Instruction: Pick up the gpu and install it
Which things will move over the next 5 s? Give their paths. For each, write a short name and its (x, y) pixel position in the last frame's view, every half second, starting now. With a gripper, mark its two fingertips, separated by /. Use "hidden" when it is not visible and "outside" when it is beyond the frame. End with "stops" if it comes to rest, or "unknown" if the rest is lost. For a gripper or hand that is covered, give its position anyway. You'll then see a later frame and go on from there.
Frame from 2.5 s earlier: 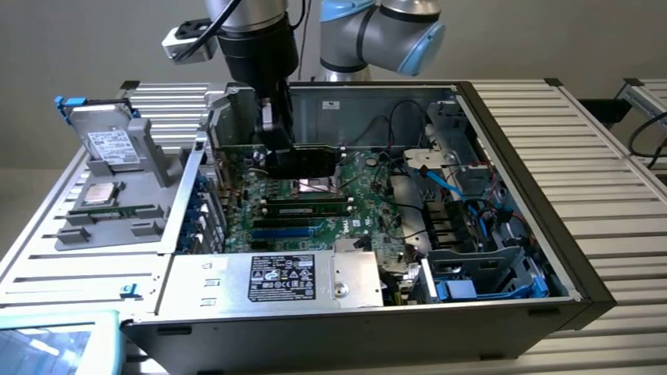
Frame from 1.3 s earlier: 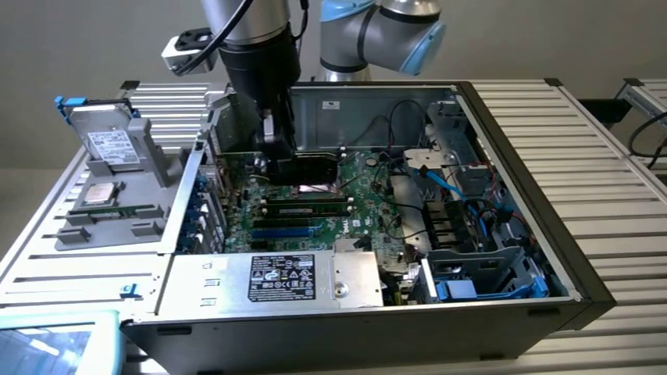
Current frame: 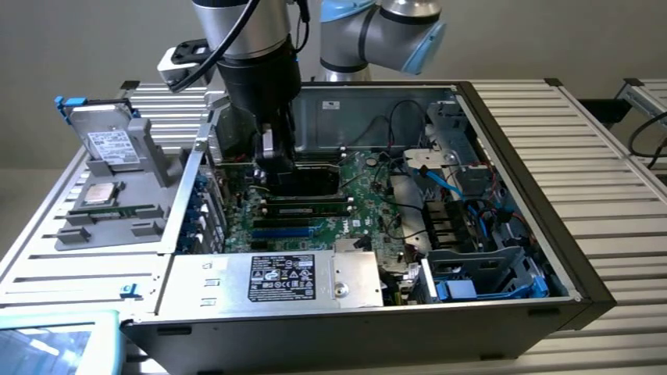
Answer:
black graphics card: (281, 178) (281, 182) (279, 186) (279, 186) (279, 188) (278, 190) (277, 192) (276, 194) stops
gripper: (291, 170)/(290, 180) (291, 174)/(290, 184) (290, 178)/(289, 188) (289, 178)/(289, 188) (289, 180)/(288, 190) (289, 182)/(288, 192) (288, 183)/(287, 194) (286, 186)/(286, 196) stops

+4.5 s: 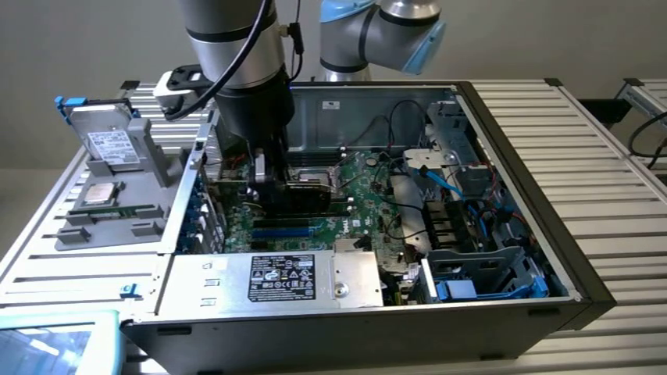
black graphics card: (273, 197) (274, 198) (276, 199) (280, 201) (281, 203) (281, 205) stops
gripper: (284, 188)/(283, 198) (283, 189)/(282, 199) (287, 190)/(287, 200) (290, 192)/(289, 202) (291, 193)/(290, 203) (291, 196)/(290, 206) stops

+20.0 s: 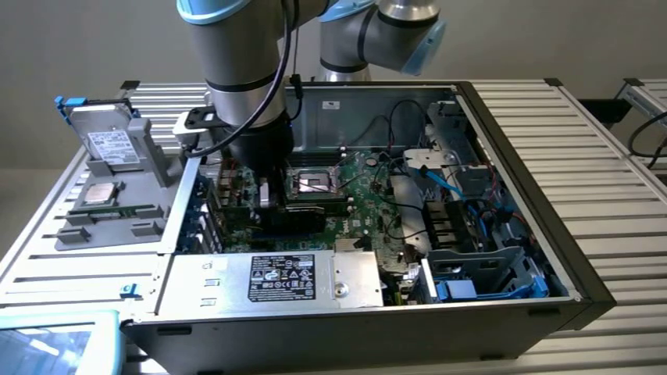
gripper: (282, 212)/(282, 222) (282, 212)/(282, 222) (282, 212)/(282, 222) (282, 213)/(282, 222) (282, 212)/(281, 223) (281, 204)/(280, 221) (280, 194)/(279, 211) (279, 187)/(278, 204) stops

